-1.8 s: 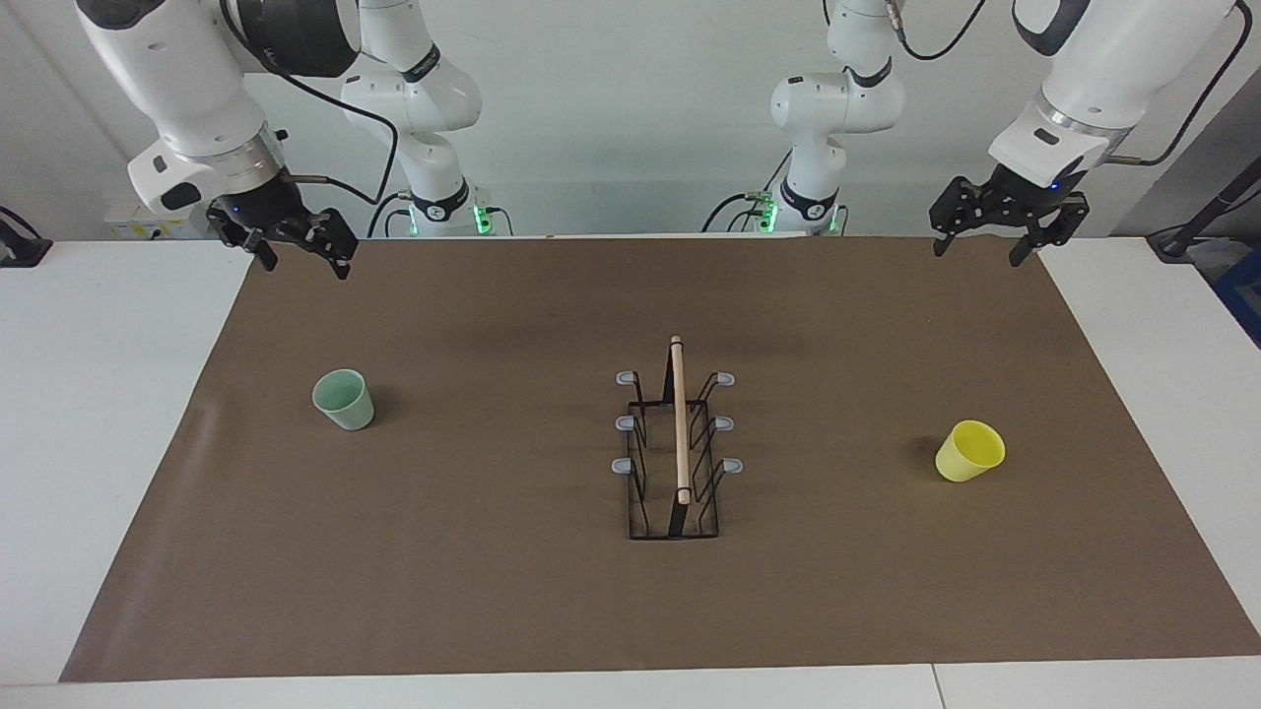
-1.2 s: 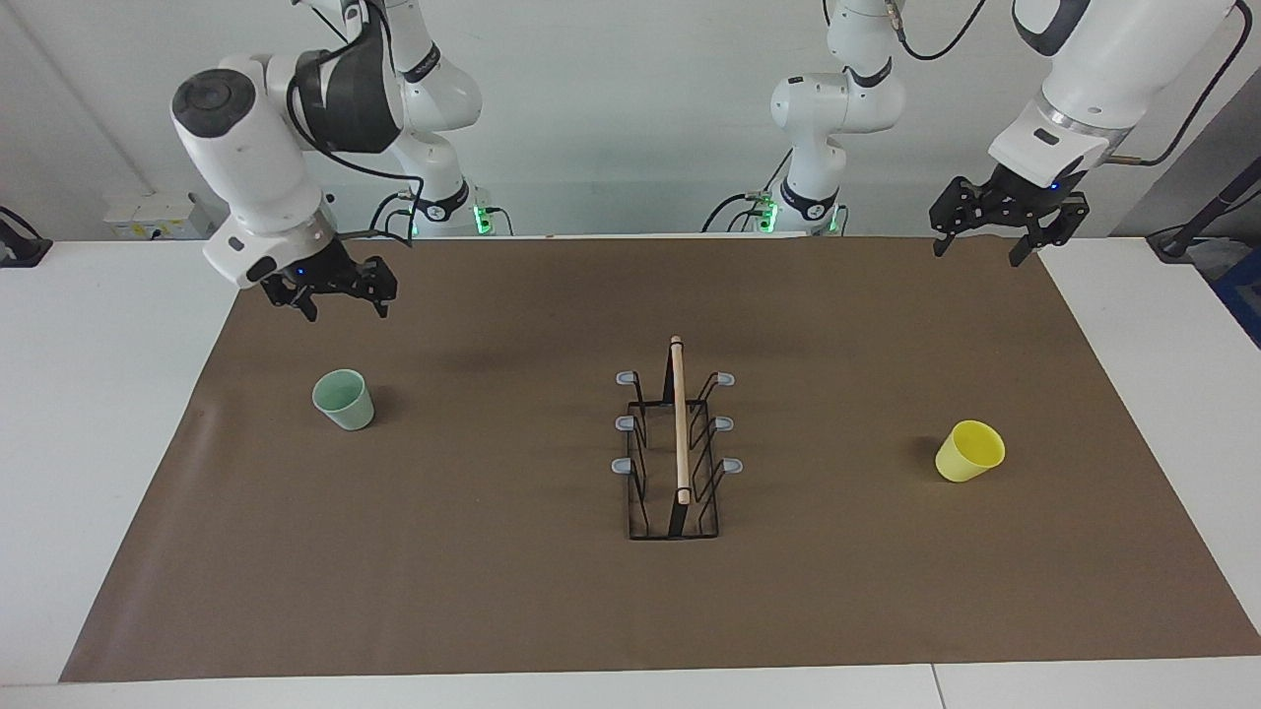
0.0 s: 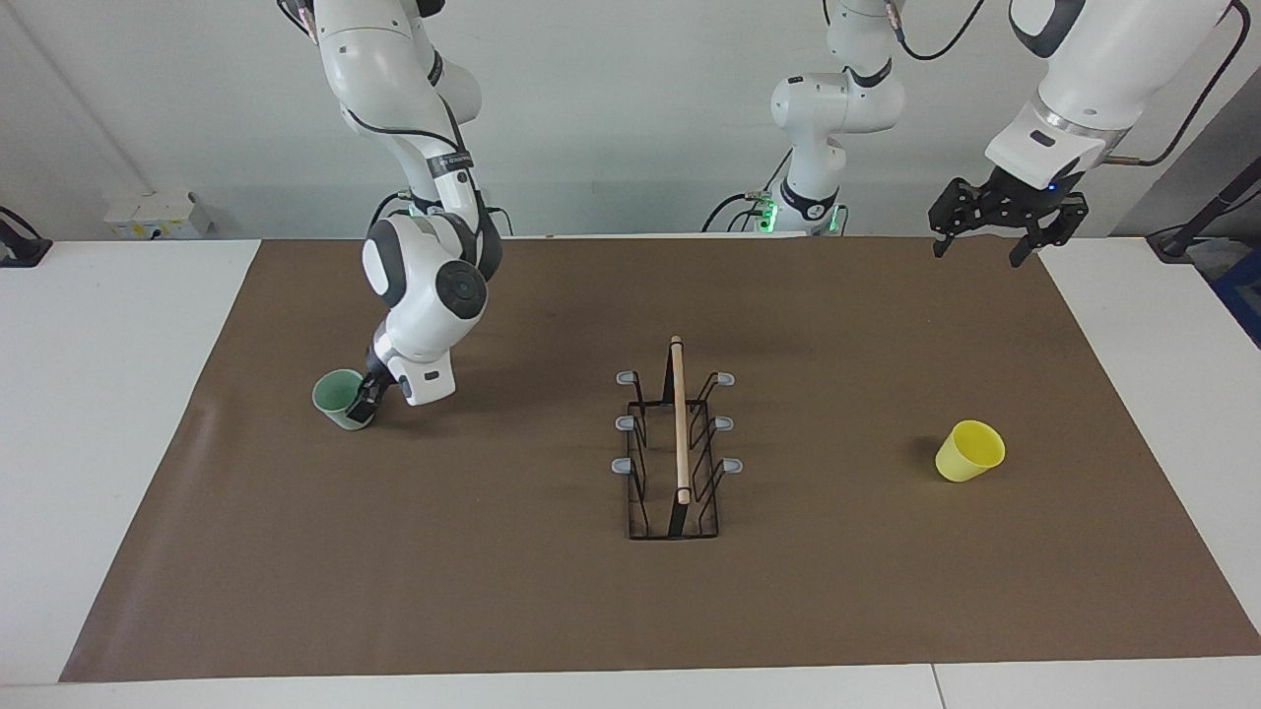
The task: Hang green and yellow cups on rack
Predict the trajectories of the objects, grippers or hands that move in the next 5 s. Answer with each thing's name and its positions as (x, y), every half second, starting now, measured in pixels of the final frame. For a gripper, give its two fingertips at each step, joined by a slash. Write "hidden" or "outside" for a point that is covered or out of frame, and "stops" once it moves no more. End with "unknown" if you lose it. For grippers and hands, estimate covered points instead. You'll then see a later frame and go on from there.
green cup: (343, 400) (343, 400) (340, 398) (333, 404) (350, 395) (385, 369) (447, 368) (492, 379) (546, 370) (588, 356) (601, 349)
robot's left gripper: (942, 252)/(1014, 260) (977, 276)/(1045, 274) (1022, 382)/(1058, 354) (1052, 458)/(1058, 412) (1057, 495)/(1046, 444) (1035, 484)/(1014, 434) (1030, 482)/(997, 432) (1047, 476)/(1009, 428) (1012, 488)/(972, 442) (988, 484)/(947, 440) (976, 490)/(935, 446)
robot's right gripper: (352, 412)/(374, 368) (357, 428)/(371, 383) (342, 434)/(354, 389) (332, 429)/(341, 397) (347, 424)/(364, 392) (366, 388)/(395, 357) (428, 391)/(464, 360) (476, 398)/(516, 365) (524, 401)/(565, 369) (586, 376)/(622, 347) (597, 375)/(632, 343)

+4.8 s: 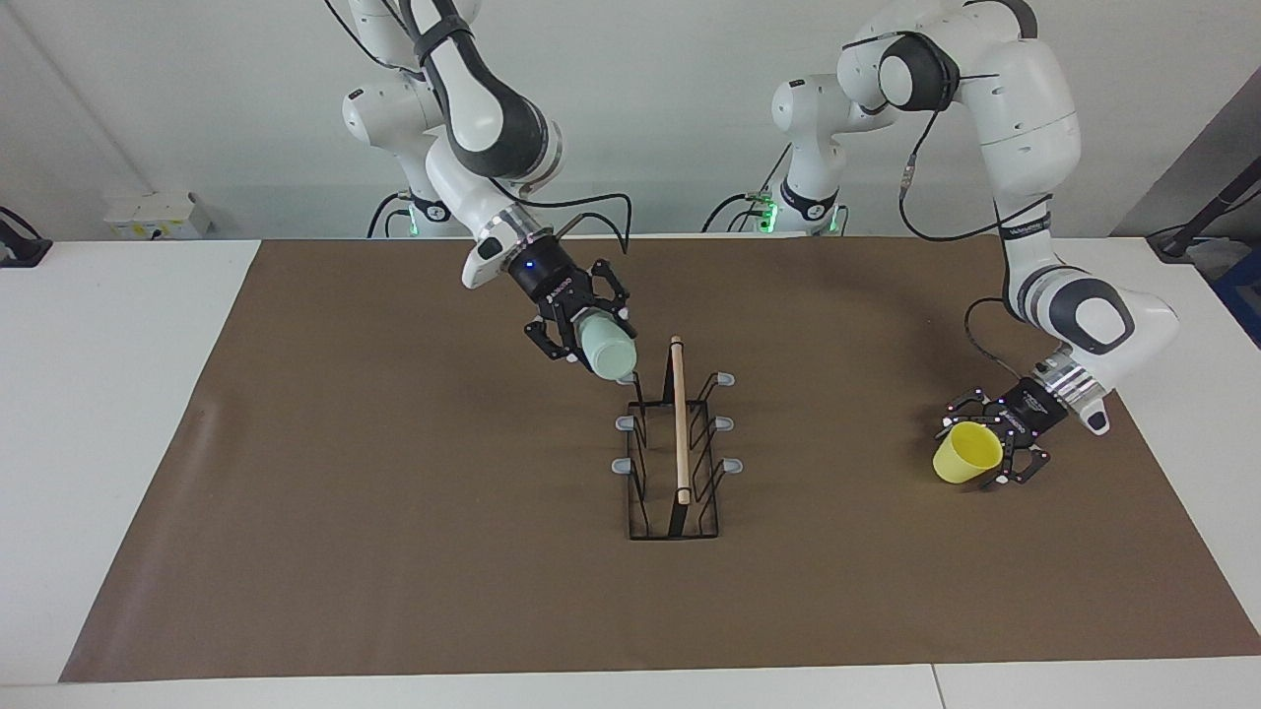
green cup: (605, 347) (598, 352) (615, 348) (630, 350) (630, 361) (630, 372) (631, 383) (632, 395) stops
yellow cup: (967, 451) (959, 453) (957, 445) (962, 422) (921, 415) (880, 409) (835, 398) (782, 378) (759, 381) (740, 387) (721, 393)
robot's left gripper: (983, 487)/(941, 443) (971, 491)/(930, 447) (962, 486)/(934, 456) (981, 452)/(958, 424) (947, 425)/(939, 398) (874, 425)/(882, 396) (837, 438)/(854, 413) (771, 408)/(799, 389) (739, 393)/(770, 376) (724, 390)/(763, 370) (724, 386)/(769, 364)
robot's right gripper: (597, 370)/(633, 340) (590, 380)/(626, 348) (611, 373)/(643, 339) (625, 374)/(656, 341) (625, 381)/(655, 349) (633, 398)/(661, 367) (620, 406)/(656, 369) (581, 397)/(629, 361) (511, 372)/(570, 344) (438, 398)/(502, 377) (391, 415)/(456, 396)

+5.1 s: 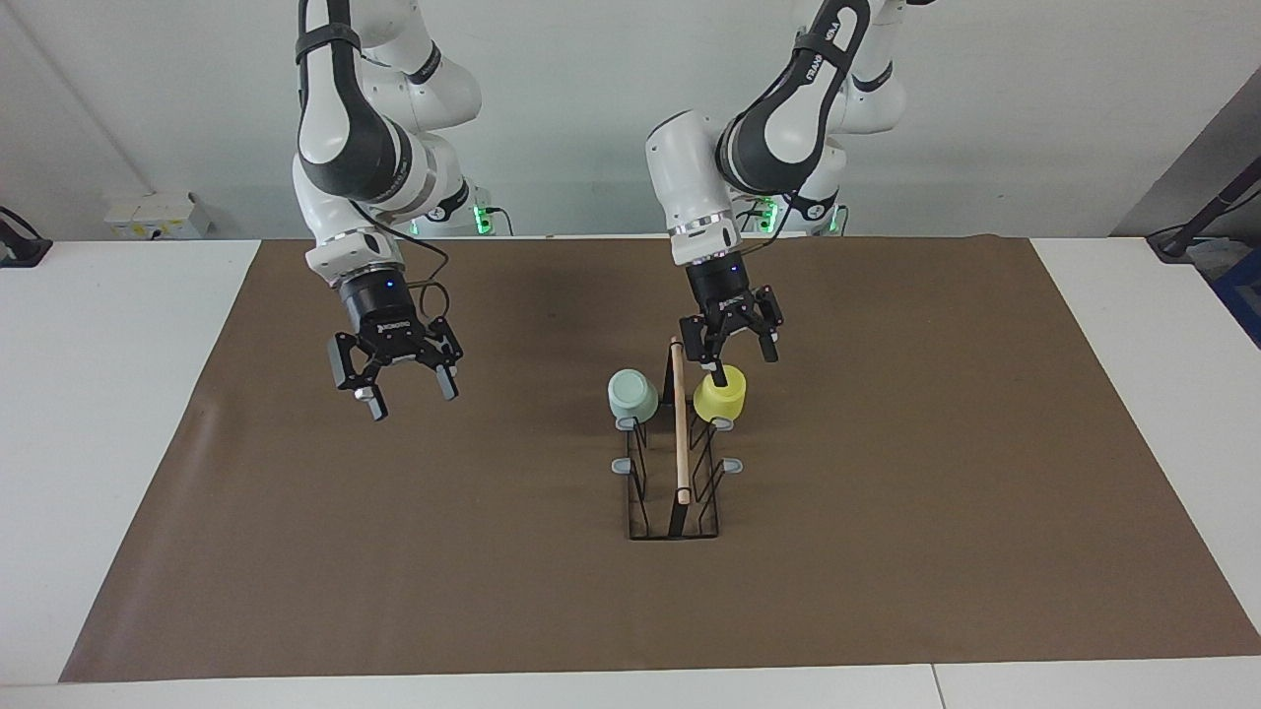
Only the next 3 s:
robot's left gripper: (726, 387)/(772, 363) (789, 397)/(844, 371) (859, 354)/(922, 347) (929, 292)/(998, 297) (947, 270)/(1016, 275) (933, 263)/(1001, 270) (942, 264)/(1011, 268)
robot's right gripper: (388, 418)/(452, 399) (351, 434)/(399, 396) (341, 425)/(387, 380) (322, 414)/(379, 374) (304, 364)/(373, 336) (300, 323)/(375, 312) (297, 270)/(371, 270)

